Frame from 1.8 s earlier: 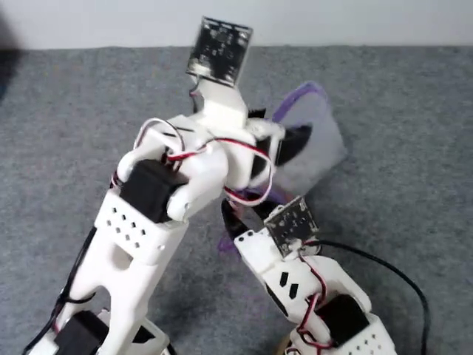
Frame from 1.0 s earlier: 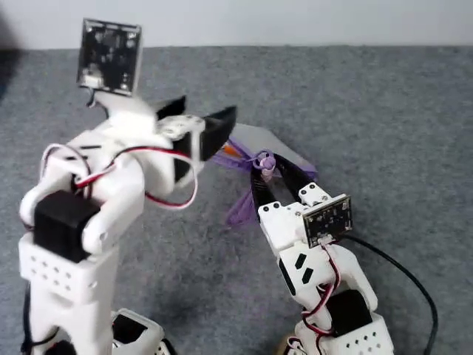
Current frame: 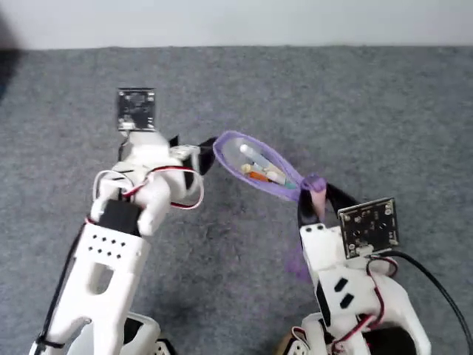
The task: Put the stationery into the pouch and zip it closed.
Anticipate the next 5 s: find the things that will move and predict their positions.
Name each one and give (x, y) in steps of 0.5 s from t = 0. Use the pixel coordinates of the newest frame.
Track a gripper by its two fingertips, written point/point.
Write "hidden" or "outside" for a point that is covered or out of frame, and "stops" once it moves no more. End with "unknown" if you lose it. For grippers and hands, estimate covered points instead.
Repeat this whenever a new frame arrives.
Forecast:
purple-trimmed mesh zipper pouch: (272, 173) (331, 184) (367, 203) (370, 214) (360, 218) (357, 223) (364, 229) (370, 233) (375, 233) (384, 224) (358, 192)
left gripper: (178, 135)/(217, 138) (271, 137)/(309, 149) (275, 124)/(313, 135) (253, 132)/(290, 142) (254, 162)/(287, 176) (258, 181)/(290, 201) (267, 183)/(301, 213) (282, 188)/(317, 222) (309, 197)/(340, 228) (329, 192)/(358, 223) (308, 195)/(330, 222)
right gripper: (303, 188)/(322, 182) (306, 217)/(323, 212) (306, 209)/(325, 206) (311, 197)/(330, 196) (321, 200)/(339, 199) (330, 204)/(347, 204) (337, 211)/(353, 210) (343, 215)/(359, 215) (349, 216)/(364, 216) (352, 213)/(368, 213) (342, 196)/(358, 192)

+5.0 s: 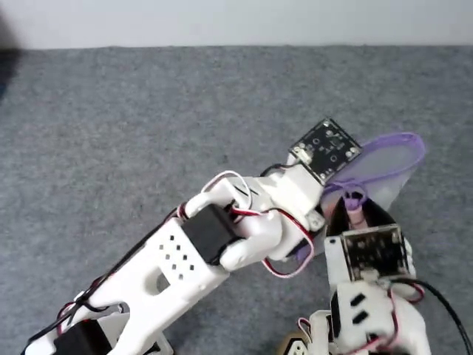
purple-trimmed mesh zipper pouch: (358, 192) (303, 180) (294, 191) (291, 195) (286, 201) (286, 202) (288, 200) (293, 200) (291, 204) (274, 219) (296, 194)
orange-capped marker: hidden (262, 203) hidden hidden hidden hidden hidden (278, 233) (275, 233) (256, 245) (272, 210)
left gripper: (308, 195)/(330, 222) (259, 160)/(273, 167) (256, 190)/(279, 212) (254, 200)/(285, 223) (252, 197)/(280, 218) (260, 195)/(284, 212) (268, 192)/(281, 198) (271, 190)/(283, 196) (266, 196)/(279, 203) (239, 213)/(252, 221) (177, 216)/(186, 218)
right gripper: (342, 196)/(358, 192) (299, 163)/(316, 158) (295, 192)/(310, 185) (295, 199)/(310, 191) (295, 199)/(310, 191) (297, 197)/(312, 189) (314, 183)/(327, 177) (349, 156)/(359, 155) (369, 152)/(379, 152) (383, 156)/(391, 156) (398, 170)/(409, 171)

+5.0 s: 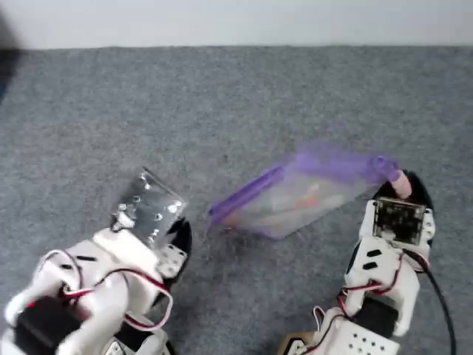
purple-trimmed mesh zipper pouch: (296, 194) (334, 174) (322, 164) (272, 154) (247, 158) (238, 192) (231, 197) (220, 210) (222, 221) (224, 231) (224, 231)
orange-capped marker: (272, 210) (312, 175) (302, 167) hidden hidden hidden hidden hidden hidden hidden hidden
green and white glue stick: (268, 207) (293, 179) (285, 175) hidden hidden hidden hidden hidden hidden hidden hidden
white-capped cream pen: (292, 212) (310, 195) (299, 186) hidden hidden hidden hidden hidden hidden hidden hidden
cream pen with label: (300, 215) (316, 206) (299, 198) hidden hidden hidden hidden hidden hidden hidden hidden
left gripper: (177, 216)/(186, 218) (170, 210)/(175, 209) (182, 197)/(211, 211) (138, 166)/(172, 172) (123, 155)/(157, 154) (135, 132)/(170, 132) (163, 151)/(196, 154) (143, 195)/(176, 203) (152, 217)/(194, 237) (161, 240)/(212, 272) (180, 238)/(221, 264)
right gripper: (398, 170)/(409, 171) (398, 175)/(409, 176) (357, 152)/(371, 153) (251, 180)/(268, 172) (230, 211)/(242, 203) (231, 250)/(241, 240) (233, 249)/(242, 239) (271, 216)/(282, 206) (278, 196)/(287, 190) (284, 176)/(291, 173) (284, 174)/(291, 171)

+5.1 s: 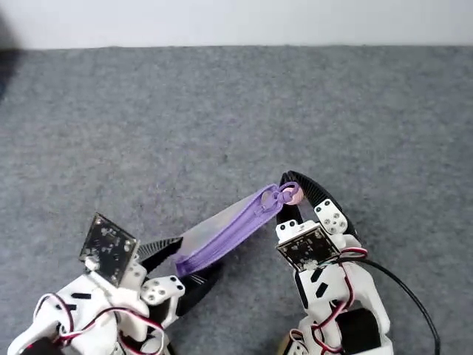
purple-trimmed mesh zipper pouch: (224, 231) (210, 219) (207, 217) (205, 216) (202, 214) (202, 214) (196, 213) (203, 214) (205, 212) (204, 201) (203, 189)
left gripper: (183, 237)/(223, 263) (174, 237)/(194, 240) (171, 237)/(192, 239) (169, 238)/(190, 239) (167, 239)/(188, 239) (167, 239)/(188, 239) (165, 238)/(187, 238) (168, 238)/(189, 239) (166, 236)/(188, 237) (152, 223)/(182, 224) (138, 209)/(176, 210)
right gripper: (284, 174)/(291, 171) (330, 167)/(338, 166) (312, 186)/(328, 180) (294, 205)/(318, 194) (271, 218)/(301, 201) (228, 206)/(254, 183) (225, 187)/(243, 172) (256, 167)/(270, 158) (305, 161)/(318, 155) (321, 170)/(333, 166) (337, 178)/(347, 176)

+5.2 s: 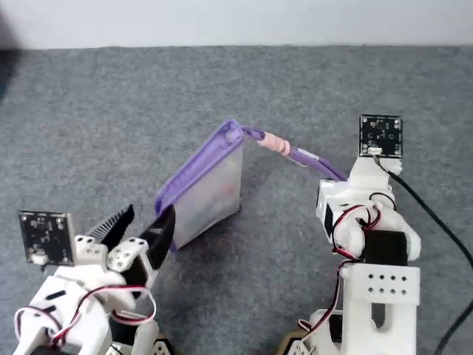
purple-trimmed mesh zipper pouch: (202, 185) (180, 172) (159, 172) (154, 172) stops
orange-capped marker: (205, 211) (190, 201) (151, 191) (150, 186) stops
green and white glue stick: (201, 220) (194, 210) (164, 196) (166, 191) (170, 189) stops
cream pen with label: hidden (213, 172) (188, 167) (183, 166) stops
left gripper: (132, 204)/(174, 205) (111, 205)/(148, 197) (99, 218)/(137, 209) (90, 219)/(106, 215) (95, 221)/(100, 221) (117, 217)/(123, 217) (135, 225)/(141, 225) (140, 237)/(147, 237) stops
right gripper: (343, 182)/(353, 180) (333, 207)/(361, 207) (338, 210)/(358, 211) (340, 210)/(350, 211) (341, 213)/(347, 214) (334, 220)/(340, 221) (321, 239)/(328, 239) (315, 254)/(322, 255) (315, 257)/(323, 258) (319, 257)/(326, 258) (321, 257)/(328, 258)

